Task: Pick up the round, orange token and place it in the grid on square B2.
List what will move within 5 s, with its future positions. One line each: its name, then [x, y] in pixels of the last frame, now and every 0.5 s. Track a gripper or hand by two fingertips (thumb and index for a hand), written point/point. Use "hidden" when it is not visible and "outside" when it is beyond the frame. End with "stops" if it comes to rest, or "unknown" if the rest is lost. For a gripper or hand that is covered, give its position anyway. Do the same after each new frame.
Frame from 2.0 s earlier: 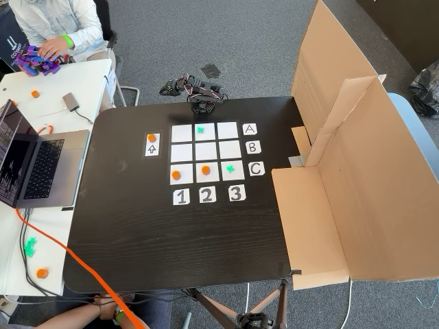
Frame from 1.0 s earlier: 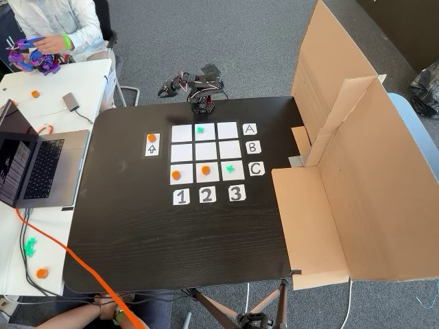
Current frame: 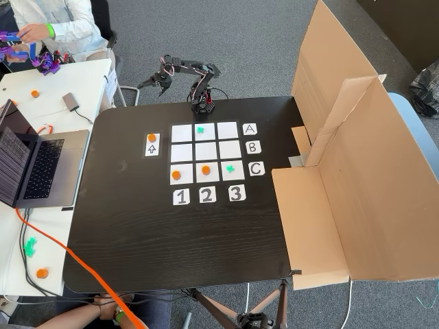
round orange token: [152, 138] [152, 138] [152, 138] [152, 138] [152, 138] [152, 138] [152, 138] [152, 137] [152, 137] [146, 128] [140, 118]
black robot gripper: [137, 88]/[159, 97] [133, 102]/[155, 105] [133, 119]/[154, 115] [137, 133]/[156, 124] [140, 143]/[156, 133] [140, 146]/[155, 135] [146, 145]/[155, 136] [150, 143]/[155, 136] [150, 142]/[154, 135] [144, 133]/[149, 127] [136, 122]/[143, 117]
human hand on the left: [14, 49]/[4, 58] [11, 57]/[4, 67] [9, 65]/[3, 76] [8, 71]/[4, 83] [8, 75]/[5, 89] [8, 77]/[5, 91] [8, 78]/[7, 91] [9, 78]/[8, 91] [7, 76]/[6, 88] [5, 71]/[4, 82] [4, 66]/[2, 75]
human hand on the right: [23, 29]/[16, 36] [13, 34]/[7, 42] [7, 38]/[1, 46] [4, 43]/[0, 52] [3, 47]/[0, 56] [3, 48]/[0, 58] [3, 49]/[0, 58] [3, 49]/[0, 58] [3, 46]/[0, 56] [5, 41]/[1, 51] [6, 36]/[3, 46]

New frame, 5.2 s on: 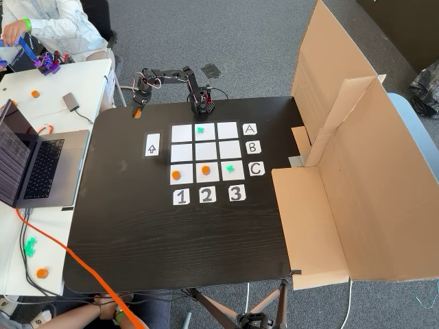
round orange token: [137, 114] [164, 124] [190, 135] [200, 142] [205, 148] stops
black robot gripper: [133, 117]/[140, 113] [163, 129]/[166, 123] [193, 140]/[192, 134] [204, 147]/[201, 141] [208, 152]/[206, 146] [207, 153]/[204, 144] [206, 153]/[202, 141] [197, 147]/[195, 135] [167, 114]/[170, 110] [152, 86]/[154, 88] [157, 90]/[159, 92]
human hand on the left: [3, 64]/[1, 72] [12, 68]/[13, 76] [21, 71]/[25, 81] [26, 75]/[31, 85] [29, 80]/[36, 89] [27, 78]/[34, 88] [25, 76]/[32, 85] [20, 72]/[27, 81] [14, 65]/[21, 73] [21, 63]/[25, 71] [25, 66]/[29, 72]
human hand on the right: [7, 34]/[3, 45] [10, 36]/[10, 44] [13, 37]/[17, 44] [15, 44]/[21, 49] [16, 52]/[25, 56] [15, 49]/[24, 54] [14, 43]/[22, 49] [15, 36]/[20, 42] [26, 35]/[24, 41] [38, 42]/[33, 50] [36, 37]/[31, 44]

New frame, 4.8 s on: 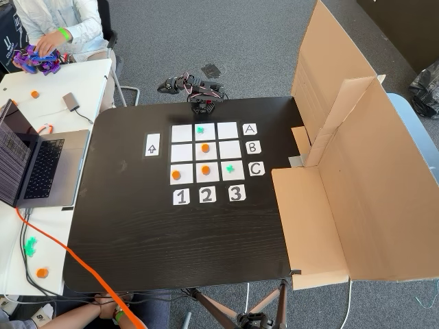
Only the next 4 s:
human hand on the left: [25, 66]/[30, 73] [25, 66]/[29, 72] outside outside [47, 8]/[43, 0] [40, 5]/[35, 0] [30, 3]/[24, 0] stops
human hand on the right: [40, 45]/[35, 53] [32, 25]/[24, 30] [37, 1]/[33, 0] [37, 1]/[32, 0] [58, 33]/[55, 37] [72, 55]/[70, 61] stops

